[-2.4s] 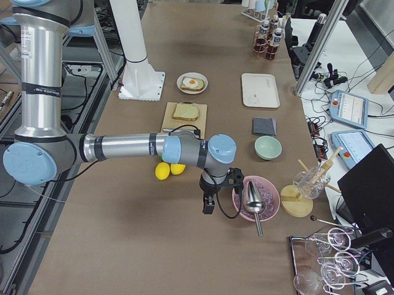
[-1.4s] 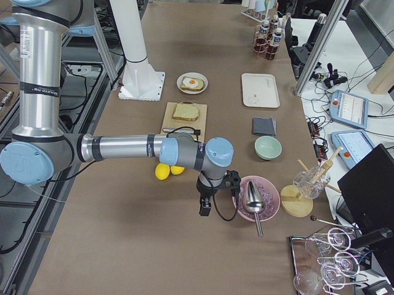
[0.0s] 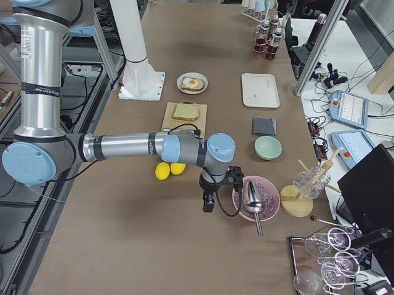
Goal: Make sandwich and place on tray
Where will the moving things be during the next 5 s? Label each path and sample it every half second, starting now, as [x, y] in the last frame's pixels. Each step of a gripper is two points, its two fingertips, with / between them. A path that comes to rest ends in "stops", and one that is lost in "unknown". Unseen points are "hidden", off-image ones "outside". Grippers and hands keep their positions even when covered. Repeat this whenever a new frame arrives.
robot's left gripper: outside outside [236, 4]/[232, 7] [228, 25]/[225, 27] [215, 48]/[213, 50] [205, 60]/[203, 63] stops
robot's right gripper: [205, 188]/[207, 209] [218, 179]/[222, 199] [225, 152]/[231, 170] [218, 134]/[221, 151] [215, 125]/[214, 141] [207, 115]/[204, 129] [197, 108]/[193, 120] [192, 109]/[189, 119] [191, 112]/[188, 121] [191, 114]/[189, 121] [190, 117]/[190, 118]

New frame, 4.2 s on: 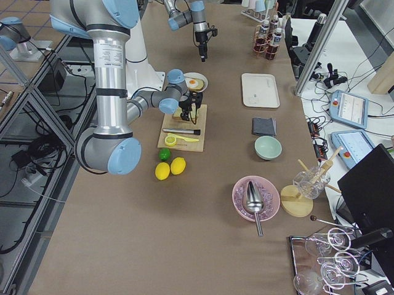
plain bread slice: [186, 112] [188, 109] [190, 106] [193, 101] [198, 88] [193, 81] stops
robot's left gripper: [206, 60]/[204, 63] [206, 60]/[204, 63] [206, 60]/[203, 62] [205, 58]/[203, 61] [210, 52]/[208, 54] [211, 50]/[209, 52] stops
robot's right gripper: [191, 112]/[188, 121] [190, 116]/[189, 119] [191, 116]/[191, 117] [199, 104]/[199, 104] [202, 90]/[201, 90] [195, 83]/[195, 83] [192, 81]/[192, 81] [193, 79]/[193, 80] [195, 83]/[195, 83] [196, 84]/[196, 87] [200, 77]/[199, 88]

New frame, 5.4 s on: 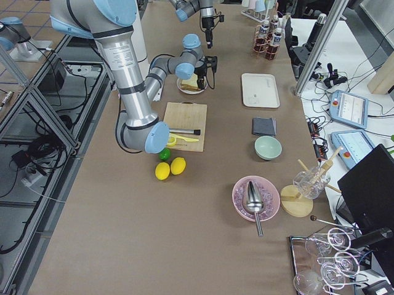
robot's left gripper: [210, 49]/[209, 51] [209, 50]/[207, 51] [206, 53]/[204, 55] [202, 55]/[201, 58] [195, 64]/[192, 68] [193, 68]/[191, 71] [194, 71]/[192, 73] [194, 73]/[193, 75] stops
robot's right gripper: [211, 86]/[210, 98] [224, 111]/[227, 123] [223, 159]/[231, 176] [213, 193]/[219, 215] [207, 199]/[212, 220] stops

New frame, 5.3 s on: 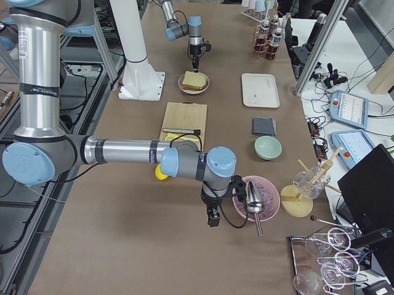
plain bread slice: [195, 79] [208, 73] [222, 69] [238, 73] [254, 76] [262, 80] [263, 83] [263, 86] stops
round white plate: [193, 82] [207, 76] [220, 72] [237, 76] [253, 79] [261, 83] [261, 86] [261, 89] stops
bread slice with fried egg: [193, 83] [207, 77] [220, 73] [237, 76] [253, 80] [261, 83] [261, 86] [261, 89] stops
robot's left gripper: [196, 75]/[196, 75] [204, 69]/[204, 69] [222, 65]/[222, 65] [241, 67]/[241, 67] [253, 69]/[253, 69] [259, 75]/[259, 75] [258, 78]/[259, 79] [258, 74]/[260, 78] [250, 66]/[251, 70] [238, 49]/[238, 52] [236, 22]/[234, 26]
robot's right gripper: [206, 201]/[210, 223] [206, 202]/[210, 224] [206, 203]/[210, 225] [206, 203]/[210, 225] [207, 203]/[211, 225] [206, 203]/[210, 225] [206, 204]/[210, 226] [205, 205]/[208, 227] [203, 206]/[207, 228] stops

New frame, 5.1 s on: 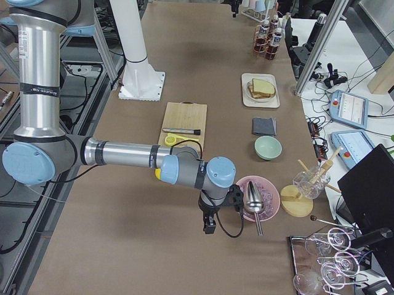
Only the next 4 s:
robot's left gripper: [236, 15]/[234, 19] outside outside outside/[218, 1] stops

